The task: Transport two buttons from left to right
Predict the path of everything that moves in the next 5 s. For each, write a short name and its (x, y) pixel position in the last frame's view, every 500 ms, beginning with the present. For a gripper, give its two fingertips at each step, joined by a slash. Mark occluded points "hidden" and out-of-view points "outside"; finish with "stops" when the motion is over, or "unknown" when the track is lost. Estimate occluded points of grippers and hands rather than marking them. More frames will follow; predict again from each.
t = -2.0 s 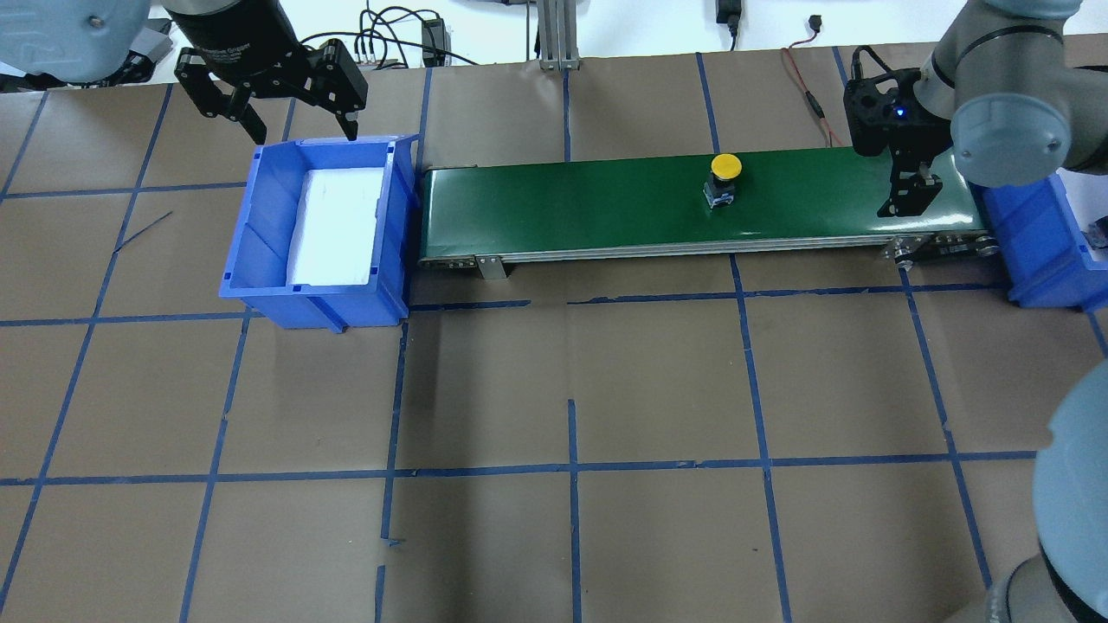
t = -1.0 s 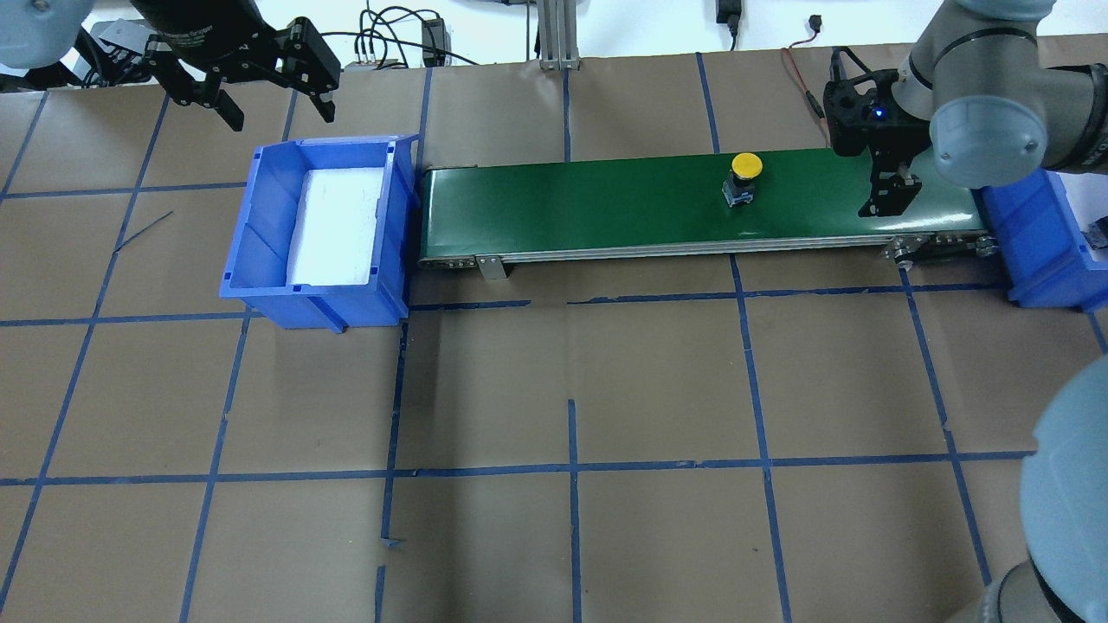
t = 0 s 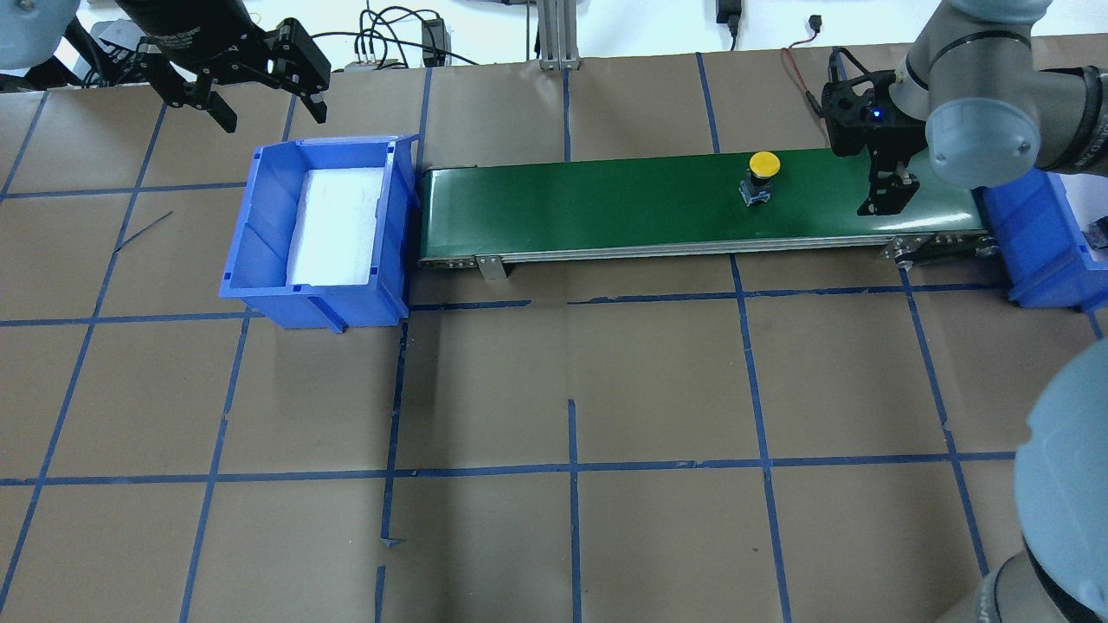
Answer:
yellow-capped push button: (760, 178) (770, 176) (779, 176) (788, 176) (797, 175) (806, 175) (815, 175) (825, 175) (833, 175) (840, 175) (849, 174)
robot's left gripper: (238, 126)/(320, 116) (240, 126)/(322, 116) (238, 125)/(320, 115) (236, 126)/(319, 118) (231, 130)/(316, 123) (223, 131)/(309, 123) (221, 129)/(307, 121) (221, 128)/(307, 120) (220, 129)/(307, 121) (213, 143)/(299, 145) (278, 191)/(361, 201)

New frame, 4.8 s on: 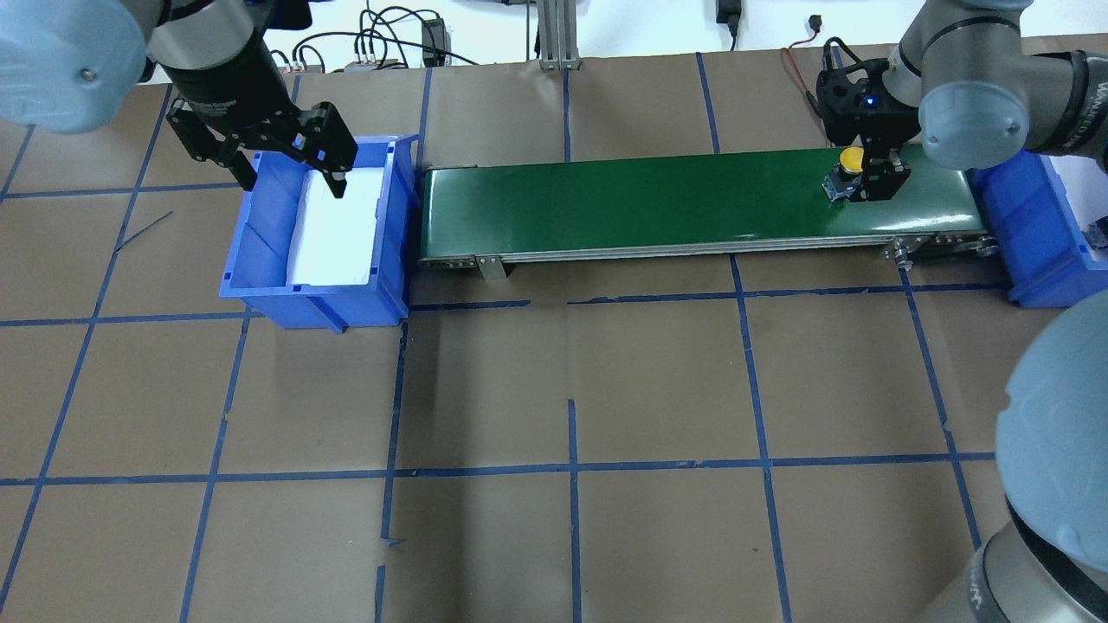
yellow-capped push button: (845, 175) (857, 172) (931, 149) (1014, 122) (1088, 150) (1097, 196) (1095, 206) (1092, 211) stops
robot's left gripper: (255, 183)/(338, 189) (303, 191)/(386, 208) (273, 183)/(357, 199) (255, 156)/(340, 171) (256, 155)/(341, 171) (252, 165)/(340, 182) (250, 174)/(339, 192) (254, 183)/(339, 203) (267, 172)/(350, 190) (274, 184)/(356, 194) (274, 183)/(358, 186)
robot's right gripper: (858, 198)/(845, 147) (865, 182)/(859, 161) (886, 157)/(881, 135) (1018, 133)/(1016, 108) outside outside/(1106, 180) (1098, 221)/(1092, 199) (1093, 229)/(1086, 205) outside/(1093, 175) outside outside

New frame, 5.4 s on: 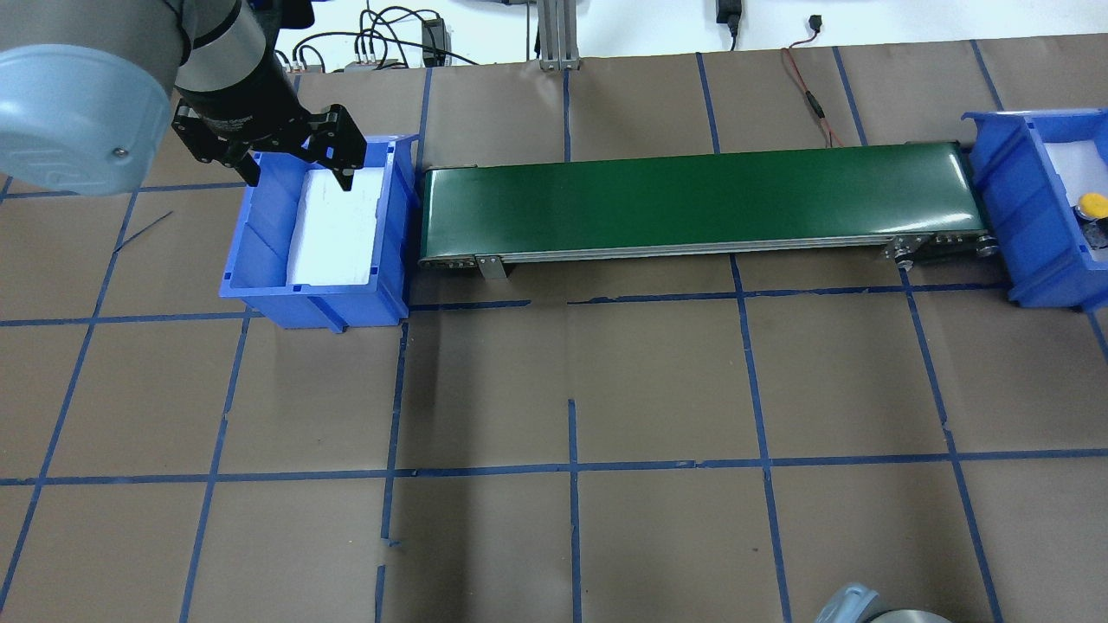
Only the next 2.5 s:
robot's left gripper: (261, 179)/(346, 183) (228, 177)/(314, 180) (210, 176)/(296, 178) stops
robot's right gripper: outside outside (1011, 152)/(1029, 68) (827, 157)/(885, 96) (790, 146)/(871, 112) (802, 149)/(897, 134)

